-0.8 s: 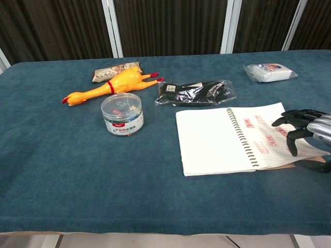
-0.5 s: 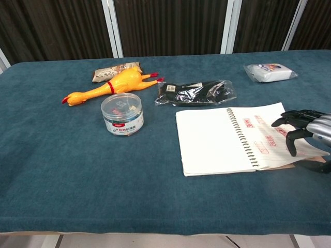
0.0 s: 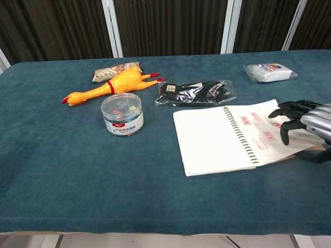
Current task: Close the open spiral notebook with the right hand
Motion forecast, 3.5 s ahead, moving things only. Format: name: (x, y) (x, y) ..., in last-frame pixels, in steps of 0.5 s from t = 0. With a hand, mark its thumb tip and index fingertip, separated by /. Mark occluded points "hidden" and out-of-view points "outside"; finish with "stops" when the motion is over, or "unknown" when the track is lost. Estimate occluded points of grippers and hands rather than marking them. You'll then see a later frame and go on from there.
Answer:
spiral notebook with brown cover: (242, 138) (237, 131) (222, 130) (212, 133) (205, 138) (202, 139) stops
right robot hand: (295, 153)/(286, 144) (280, 142)/(267, 131) (253, 139)/(230, 120) (225, 148)/(194, 116) (207, 151)/(174, 106) (213, 145)/(178, 93) outside outside

